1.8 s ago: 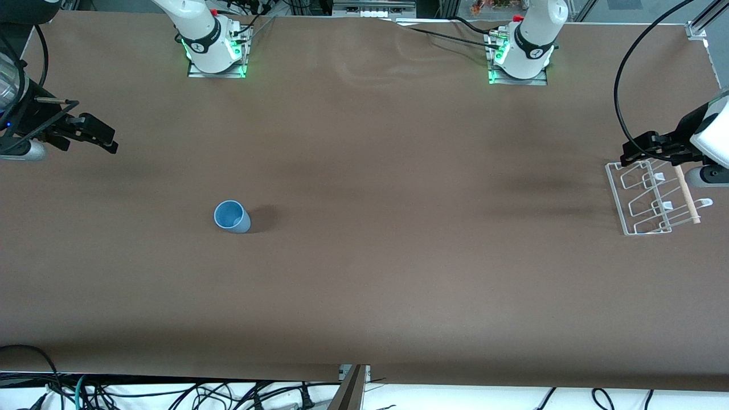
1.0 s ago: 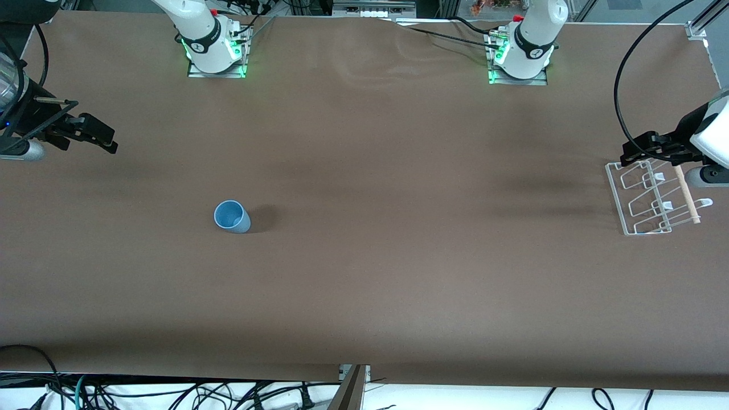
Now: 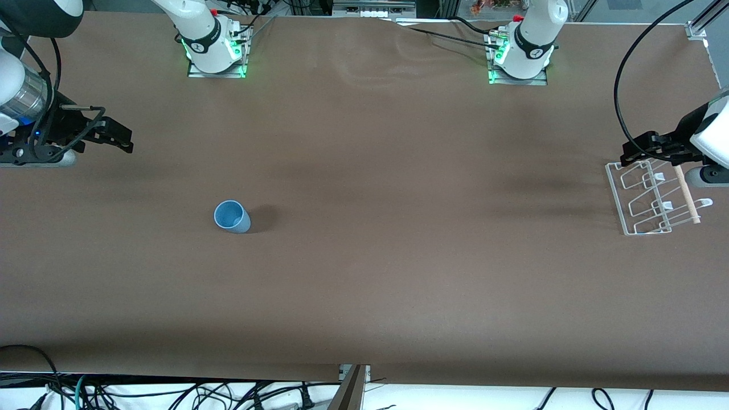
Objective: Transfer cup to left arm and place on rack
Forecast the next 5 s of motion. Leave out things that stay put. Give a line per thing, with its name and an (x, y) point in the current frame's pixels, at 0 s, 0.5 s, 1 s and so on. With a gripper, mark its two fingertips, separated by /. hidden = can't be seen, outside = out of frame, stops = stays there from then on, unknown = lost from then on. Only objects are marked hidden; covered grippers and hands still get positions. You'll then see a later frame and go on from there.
blue cup: (232, 216) (232, 216) (232, 216) (232, 216) (232, 217) (232, 218) (237, 217) (279, 208) (354, 188) (399, 173) (410, 168)
robot's left gripper: (623, 162)/(669, 161) (623, 162)/(669, 161) (623, 162)/(670, 161) (623, 162)/(669, 161) (619, 165)/(664, 165) (610, 173)/(652, 172) (590, 178)/(628, 182) (542, 179)/(575, 202) (498, 169)/(523, 205) (478, 164)/(490, 207) (471, 165)/(479, 208)
robot's right gripper: (85, 149)/(129, 149) (104, 158)/(145, 157) (154, 193)/(188, 193) (184, 211)/(215, 210) (194, 217)/(221, 216) (215, 217)/(218, 217) (214, 218)/(215, 218) (259, 204)/(261, 204) (351, 181)/(352, 182) (394, 158)/(395, 159) (398, 155)/(399, 156)

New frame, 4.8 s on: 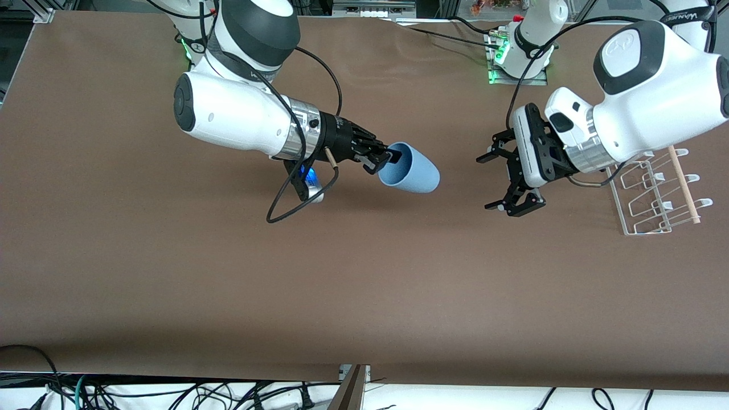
blue cup: (409, 169) (411, 167) (410, 167) (410, 167) (409, 167) (414, 169) (424, 173) (505, 184) (617, 192) (692, 184) (705, 185)
robot's left gripper: (478, 164)/(486, 206) (444, 161)/(451, 202) (420, 152)/(426, 192) (413, 153)/(422, 193) (410, 166)/(418, 196) (410, 167)/(418, 196) (422, 171)/(430, 200) (506, 175)/(514, 205) (629, 175)/(643, 202) (709, 170)/(723, 198) (727, 172)/(728, 201)
robot's right gripper: (397, 155)/(398, 157) (399, 153)/(401, 155) (400, 154)/(401, 155) (400, 154)/(401, 155) (400, 154)/(401, 155) (400, 153)/(401, 156) (378, 147)/(394, 170) (302, 141)/(318, 170) (177, 127)/(203, 148) (89, 130)/(121, 147) (91, 143)/(125, 158)

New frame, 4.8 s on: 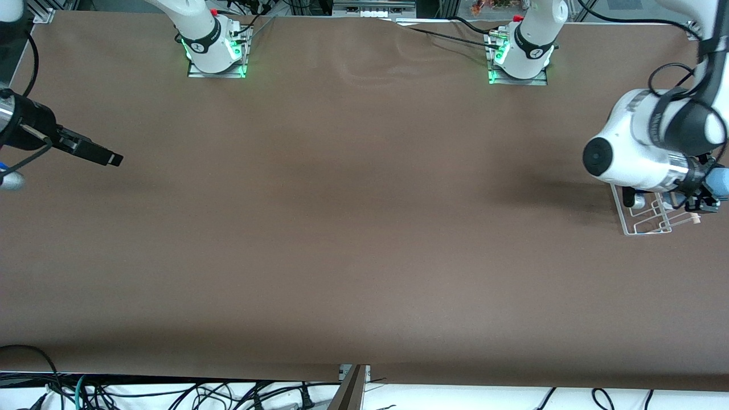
blue cup: (706, 184) (703, 187) (693, 186) (688, 181) (688, 178) (683, 177) (672, 178) (661, 179) (650, 180) (642, 179) (641, 179)
robot's left gripper: (723, 171)/(726, 199) outside (714, 179)/(712, 205) (710, 173)/(709, 198) (710, 171)/(708, 196) (704, 170)/(703, 195) (702, 171)/(701, 195) (697, 170)/(696, 197) (685, 162)/(686, 193) (676, 147)/(699, 176) (669, 155)/(711, 178)
robot's right gripper: (85, 143)/(119, 160) (89, 130)/(130, 138) (61, 117)/(106, 120) (60, 115)/(106, 118) (68, 114)/(112, 116) (66, 123)/(110, 125) (67, 130)/(111, 131) (67, 130)/(112, 131) (67, 130)/(112, 132) (67, 130)/(112, 132) (77, 131)/(122, 130)

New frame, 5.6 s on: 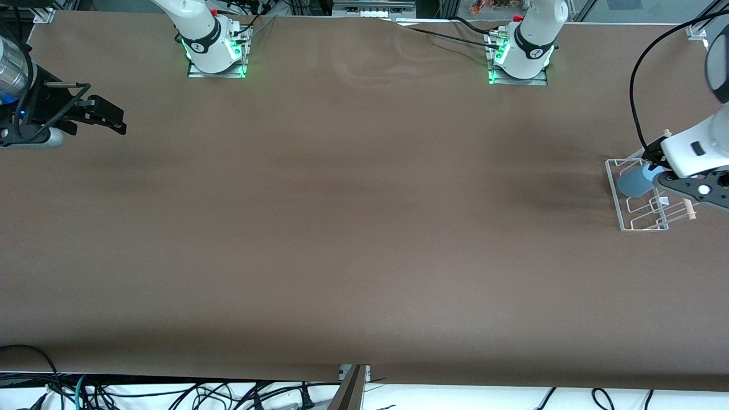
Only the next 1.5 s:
robot's left gripper: (653, 167)/(704, 184) (623, 170)/(669, 171) (637, 161)/(679, 157) (622, 155)/(667, 155)

